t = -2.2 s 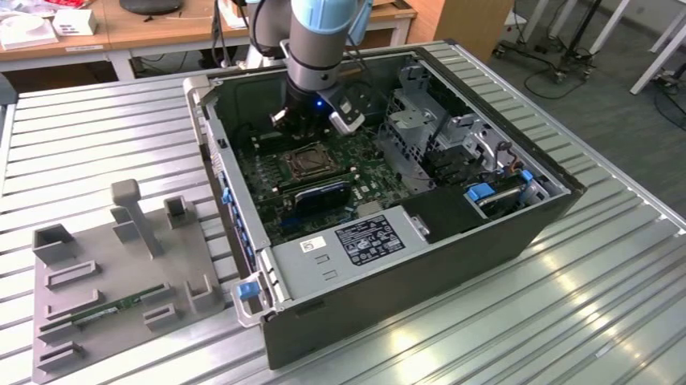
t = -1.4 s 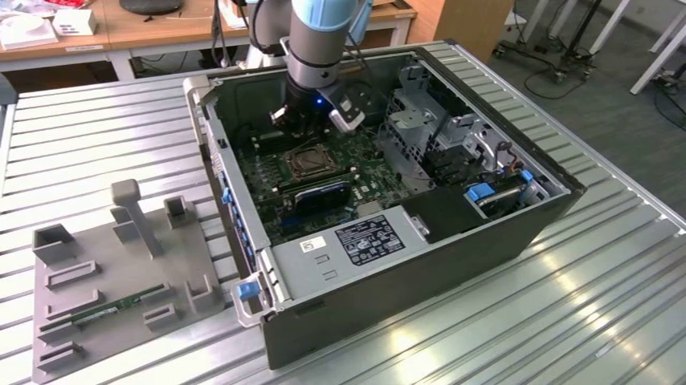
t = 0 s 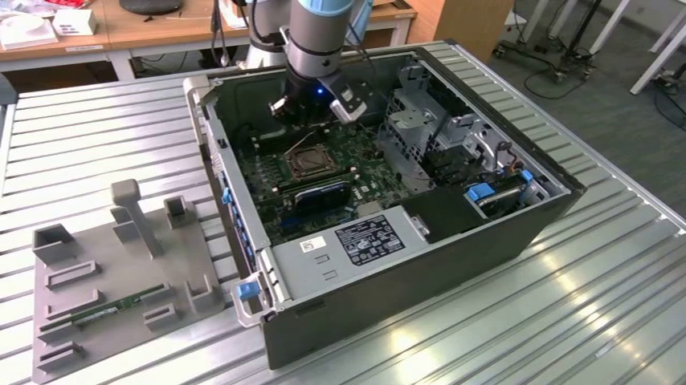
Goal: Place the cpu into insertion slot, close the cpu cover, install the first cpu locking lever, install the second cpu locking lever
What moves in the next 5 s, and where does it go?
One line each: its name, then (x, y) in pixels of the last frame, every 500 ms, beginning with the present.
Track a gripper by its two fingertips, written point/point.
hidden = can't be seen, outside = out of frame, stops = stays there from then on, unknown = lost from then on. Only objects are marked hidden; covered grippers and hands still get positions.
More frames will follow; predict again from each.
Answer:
gripper: (301, 135)/(301, 135) (297, 135)/(297, 135) (292, 136)/(291, 136) (288, 135)/(287, 135) (285, 134)/(284, 134) (286, 134)/(285, 134) (287, 134)/(287, 134) (289, 134)/(289, 134) (293, 134)/(293, 134) stops

